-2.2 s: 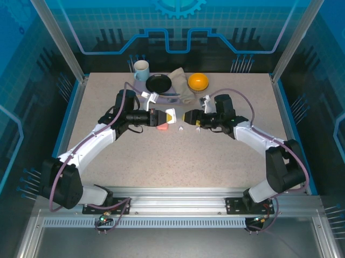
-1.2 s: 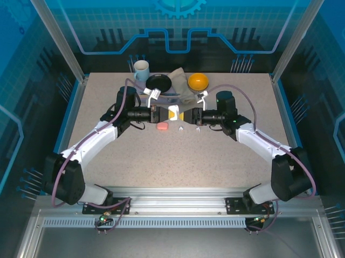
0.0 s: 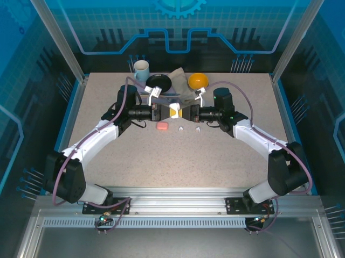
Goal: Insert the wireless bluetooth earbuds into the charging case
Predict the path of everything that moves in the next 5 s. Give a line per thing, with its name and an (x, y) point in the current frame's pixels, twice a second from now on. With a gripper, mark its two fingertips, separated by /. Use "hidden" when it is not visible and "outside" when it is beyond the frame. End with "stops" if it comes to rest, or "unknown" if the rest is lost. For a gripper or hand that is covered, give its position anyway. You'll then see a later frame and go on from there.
white charging case: (175, 111) (175, 109) (176, 101) (179, 104) (177, 113) (176, 117) (176, 117) (176, 117) (177, 116) (177, 116) (175, 114)
robot's left gripper: (173, 113)/(174, 113) (170, 111)/(177, 111) (160, 102)/(171, 104) (160, 107)/(170, 108) (165, 112)/(171, 115) (168, 117)/(173, 118) (171, 120)/(174, 119) (174, 120)/(175, 120) stops
robot's right gripper: (178, 114)/(179, 114) (179, 113)/(179, 113) (182, 103)/(182, 103) (186, 104)/(186, 104) (184, 110)/(184, 110) (183, 118)/(183, 118) (180, 115)/(180, 115) (180, 115)/(180, 115) (180, 115)/(180, 115) (181, 115)/(181, 115) (194, 100)/(201, 96)

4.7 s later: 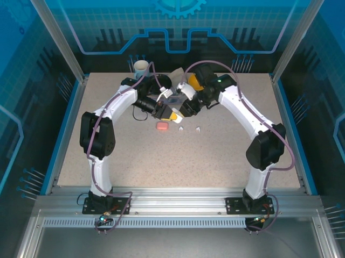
white charging case: (177, 116) (174, 113) (171, 119) (170, 119) (163, 114) (160, 112) stops
robot's left gripper: (176, 120)/(176, 119) (172, 117)/(174, 118) (172, 122)/(174, 125) (170, 121)/(172, 124) (162, 115)/(164, 118) stops
robot's right gripper: (181, 113)/(183, 110) (200, 98)/(208, 95) (202, 113)/(212, 116) (188, 116)/(200, 120) (182, 117)/(192, 122) (179, 126)/(188, 132) (179, 127)/(186, 132) stops

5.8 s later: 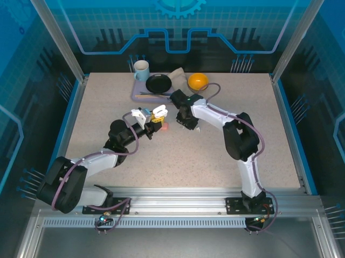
white charging case: (160, 111) (162, 107) (173, 100) (177, 93) (178, 90) (178, 89) (179, 87) (180, 87) stops
robot's left gripper: (161, 114)/(163, 117) (163, 110)/(165, 113) (174, 103)/(176, 106) (179, 95)/(182, 98) (180, 93)/(183, 96) (180, 93)/(183, 95) stops
robot's right gripper: (185, 124)/(188, 126) (191, 101)/(195, 103) (195, 83)/(199, 85) (187, 86)/(192, 86) (182, 84)/(186, 84) (179, 87)/(183, 87) (180, 86)/(183, 87) (182, 85)/(184, 86) (181, 87)/(183, 87) (181, 89)/(183, 89) (179, 90)/(185, 89)

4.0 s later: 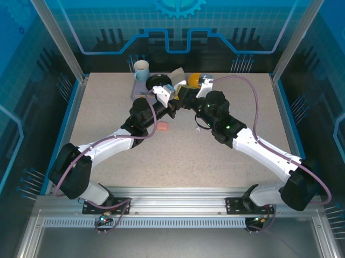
white charging case: (181, 87) (181, 87) (182, 88) (182, 88) (182, 88) (180, 92) (176, 100) (173, 107) (169, 108) stops
white earbud: hidden hidden hidden hidden hidden (177, 96) (172, 103) (169, 109) (166, 111) stops
robot's left gripper: (182, 91)/(185, 94) (182, 92)/(185, 95) (183, 92)/(186, 94) (183, 92)/(186, 94) (183, 92)/(186, 94) (183, 96)/(186, 99) (171, 105)/(173, 108) (174, 112)/(175, 116) (169, 110)/(171, 113) stops
robot's right gripper: (181, 87)/(183, 87) (180, 89)/(183, 89) (179, 90)/(185, 89) (179, 88)/(188, 88) (182, 85)/(194, 86) (193, 77)/(205, 80) (202, 96)/(215, 99) (203, 114)/(215, 119) (196, 125)/(208, 126) (191, 126)/(200, 123) (194, 128)/(202, 125)

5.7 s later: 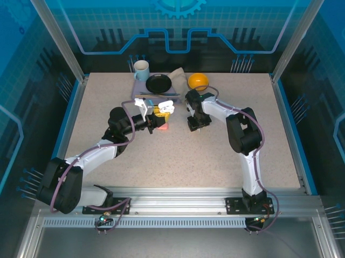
white charging case: (167, 107) (166, 106) (166, 106) (169, 104) (171, 101) (177, 98) (183, 95) stops
white earbud: (163, 110) (163, 110) (163, 110) (165, 107) (168, 104) (173, 100) (180, 96) stops
white earbud: (198, 129) (198, 129) (198, 130) hidden hidden hidden hidden hidden hidden hidden (185, 94)
robot's left gripper: (167, 110)/(169, 113) (167, 109)/(169, 113) (167, 109)/(169, 113) (167, 109)/(169, 112) (169, 104)/(170, 107) (178, 100)/(179, 103) (184, 99)/(185, 102) stops
robot's right gripper: (194, 130)/(201, 127) (194, 130)/(200, 128) (195, 129)/(199, 128) (199, 123)/(203, 122) (204, 95)/(209, 95) (201, 80)/(206, 78) (194, 83)/(198, 80) (188, 88)/(193, 85) (187, 91)/(191, 88) (187, 92)/(191, 89) (186, 94)/(190, 91)

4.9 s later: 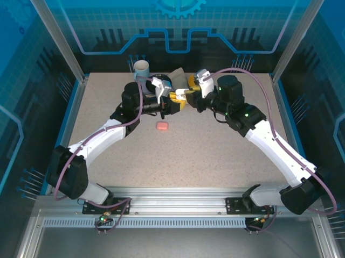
white charging case: (183, 96) (183, 95) (183, 95) (183, 96) (183, 99) (184, 102) (185, 106) (184, 106) (194, 115) (198, 129) (194, 131)
white earbud: (180, 97) (179, 97) (179, 96) (179, 97) (179, 100) (180, 103) (181, 106) hidden hidden hidden hidden
white earbud: (185, 94) (185, 95) (185, 95) hidden (187, 100) (188, 103) (189, 107) hidden hidden hidden hidden
robot's left gripper: (184, 99)/(185, 102) (184, 98)/(185, 101) (184, 98)/(185, 101) (184, 98)/(185, 102) (183, 102)/(185, 105) (184, 105)/(185, 109) (185, 108)/(186, 111) (184, 106)/(185, 109) (193, 118)/(195, 119) (198, 131)/(200, 130) (189, 133)/(202, 128)
robot's right gripper: (186, 93)/(190, 90) (184, 95)/(190, 90) (184, 93)/(191, 87) (182, 92)/(194, 85) (195, 75)/(209, 72) (184, 79)/(194, 81) (177, 97)/(187, 97) (191, 104)/(203, 105) (213, 121)/(225, 125) (217, 122)/(228, 127) (220, 120)/(232, 126)

